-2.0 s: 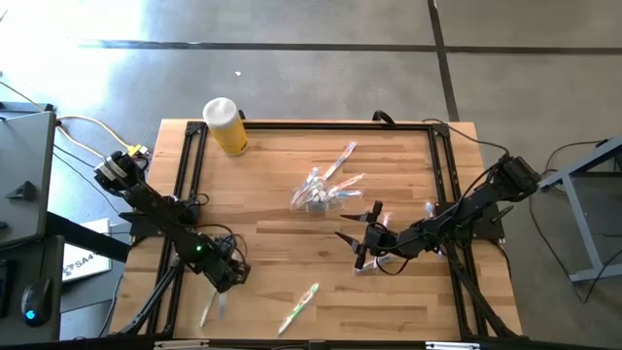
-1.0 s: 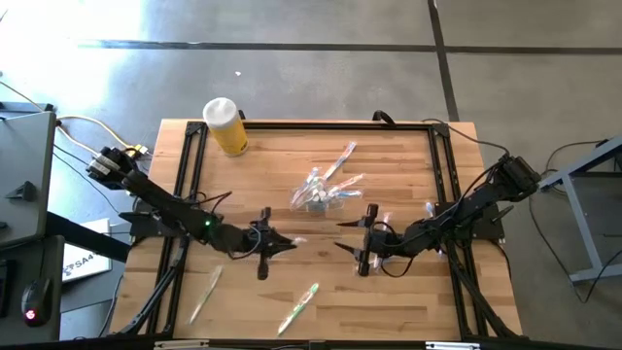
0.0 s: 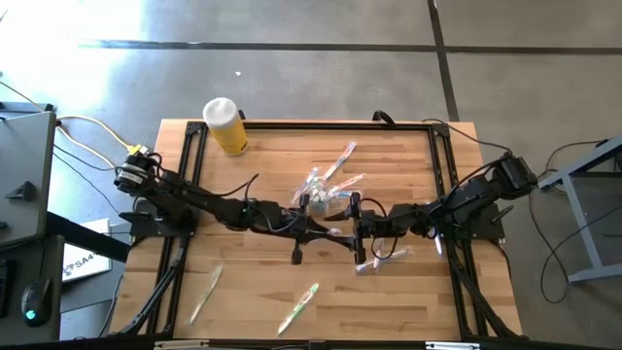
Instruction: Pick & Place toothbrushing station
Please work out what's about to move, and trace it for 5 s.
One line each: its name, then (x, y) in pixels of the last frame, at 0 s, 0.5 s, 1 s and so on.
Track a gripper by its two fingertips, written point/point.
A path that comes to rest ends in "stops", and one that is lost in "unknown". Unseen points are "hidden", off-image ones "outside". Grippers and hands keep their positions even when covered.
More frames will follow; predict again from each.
wrapped light blue toothbrush: (317, 233) (317, 233) (318, 234) (335, 229) (353, 208) (339, 194) stops
robot's left gripper: (333, 235)/(333, 235) (333, 234)/(333, 234) (333, 231)/(332, 238) (326, 226)/(325, 239) (306, 220)/(307, 233) stops
robot's right gripper: (325, 236)/(324, 221) (325, 234)/(325, 228) (325, 235)/(325, 232) (332, 234)/(332, 230) (349, 203)/(350, 200) (339, 192)/(340, 189) (336, 194)/(337, 191) (334, 201)/(339, 191) (336, 205)/(343, 189) (339, 209)/(346, 192) (346, 217)/(353, 199)

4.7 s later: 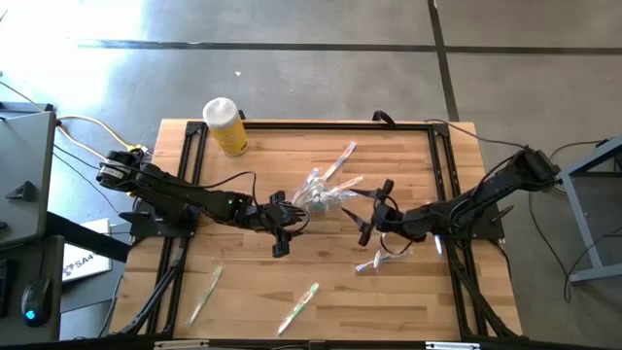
wrapped blue-grey toothbrush: (383, 260) (383, 260) (383, 260) (383, 260) (383, 260) (383, 260) (383, 260) (383, 260) (383, 260) (388, 260) (397, 261)
robot's left gripper: (302, 221)/(303, 233) (298, 221)/(300, 233) (295, 221)/(297, 233) (295, 221)/(296, 233) (292, 224)/(294, 235) stops
robot's right gripper: (342, 208)/(350, 191) (348, 226)/(354, 208) (360, 245)/(366, 226) (374, 216)/(387, 202) (368, 258)/(371, 240) (396, 261)/(402, 250) (398, 231)/(405, 221) (381, 238)/(388, 230) (378, 238)/(391, 235) (380, 234)/(393, 229) (391, 233)/(392, 232)

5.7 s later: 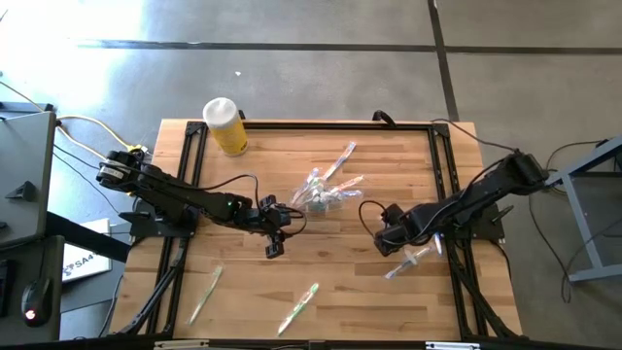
wrapped pink toothbrush: (398, 240) (393, 223) (387, 223) (374, 227) (353, 232) (332, 238) (327, 240) (327, 241) (326, 240) (324, 239) (306, 227)
robot's left gripper: (291, 224)/(292, 235) (292, 226)/(294, 237) (308, 224)/(309, 237) (319, 222)/(318, 235) (322, 222)/(321, 236) (323, 223)/(320, 245) (324, 227)/(320, 250) (324, 228)/(320, 248) (322, 238)/(321, 241) (322, 239)/(321, 242) (314, 227)/(313, 230)
robot's right gripper: (394, 234)/(394, 234) (393, 216)/(394, 216) (377, 209)/(377, 209) (368, 217)/(368, 217) (341, 229)/(341, 229) (319, 237)/(319, 237) (315, 238)/(315, 237) (315, 238)/(315, 238) (316, 241)/(316, 241) (320, 244)/(322, 232) (337, 248)/(341, 230)

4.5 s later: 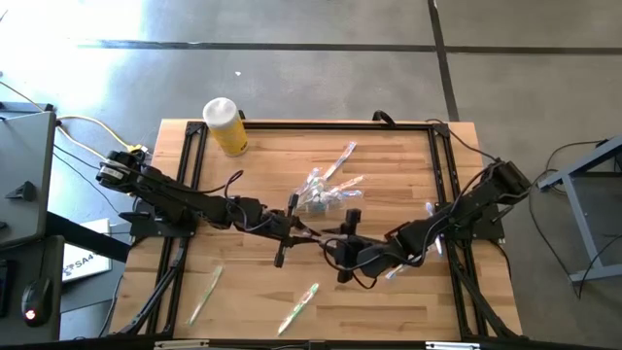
wrapped pink toothbrush: (324, 239) (306, 227) (302, 197) (290, 181) stops
robot's left gripper: (322, 239)/(321, 242) (314, 227)/(313, 230) (301, 197)/(302, 200) (299, 185)/(300, 187) (301, 193)/(301, 195) (300, 197)/(301, 200) (301, 197)/(302, 200) (302, 201)/(303, 205) (304, 199)/(306, 206) (304, 198)/(305, 206) (301, 201)/(301, 210)
robot's right gripper: (320, 244)/(322, 232) (337, 248)/(341, 230) (349, 235)/(357, 218) stops

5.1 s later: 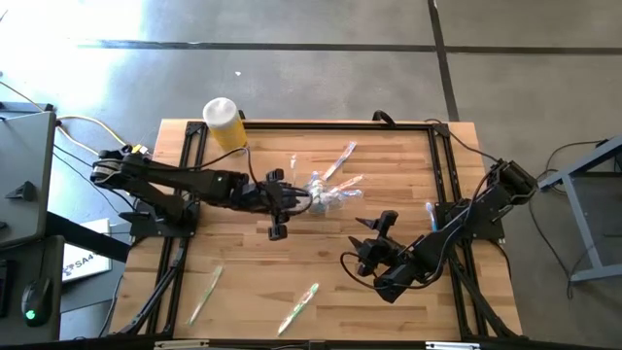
robot's left gripper: (301, 202)/(301, 211) (301, 189)/(302, 197) (305, 185)/(306, 194) (302, 170)/(304, 180) (255, 233)/(254, 241) (225, 267)/(230, 272) (218, 276)/(224, 281) (210, 275)/(216, 279) (210, 279)/(216, 283) (210, 273)/(213, 276) (215, 272)/(215, 272)

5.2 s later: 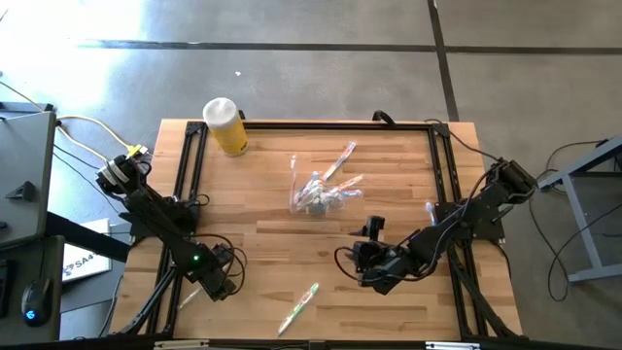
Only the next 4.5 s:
wrapped pale green toothbrush: (201, 287) (252, 262) (270, 264) (289, 265) (305, 266) (308, 270) (309, 270) stops
robot's left gripper: (217, 270)/(217, 270) (262, 261)/(262, 261) (310, 259)/(310, 259) (318, 261)/(318, 261) (318, 272)/(318, 272) (321, 276)/(321, 276) stops
robot's right gripper: (346, 252)/(349, 234) (344, 252)/(347, 234) (341, 252)/(344, 234) (334, 261)/(335, 241) (330, 279)/(329, 258) (333, 296)/(327, 276) (327, 293)/(322, 272) (320, 284)/(317, 263) (320, 284)/(317, 274) (318, 280)/(317, 277)

